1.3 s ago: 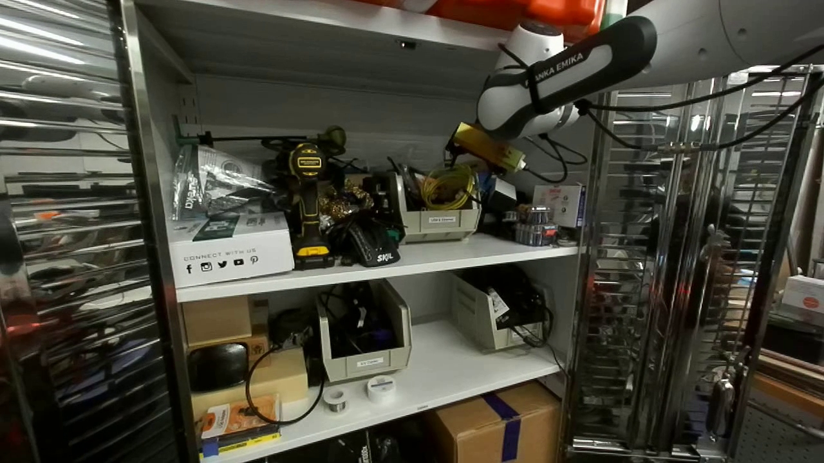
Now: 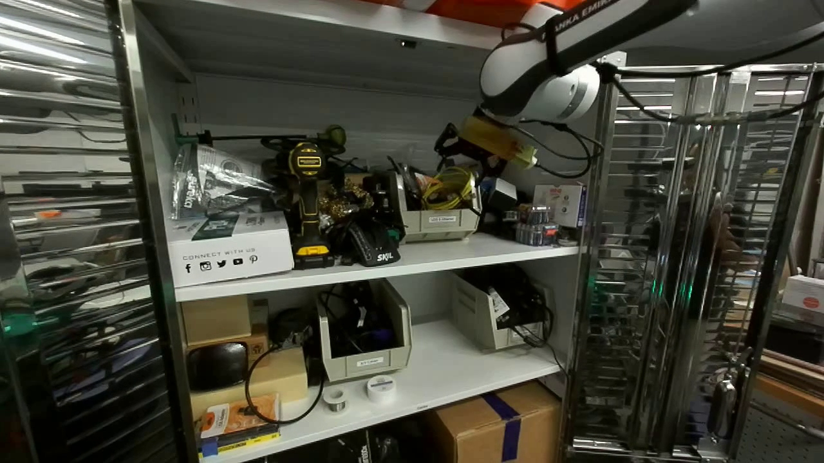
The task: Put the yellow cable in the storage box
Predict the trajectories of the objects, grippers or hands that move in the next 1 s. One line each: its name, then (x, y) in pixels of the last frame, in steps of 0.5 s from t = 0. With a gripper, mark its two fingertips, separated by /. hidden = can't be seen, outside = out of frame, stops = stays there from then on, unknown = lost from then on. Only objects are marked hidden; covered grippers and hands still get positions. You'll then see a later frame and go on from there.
gripper: (475, 186)/(441, 171) (496, 205)/(457, 192) (628, 227)/(592, 226)

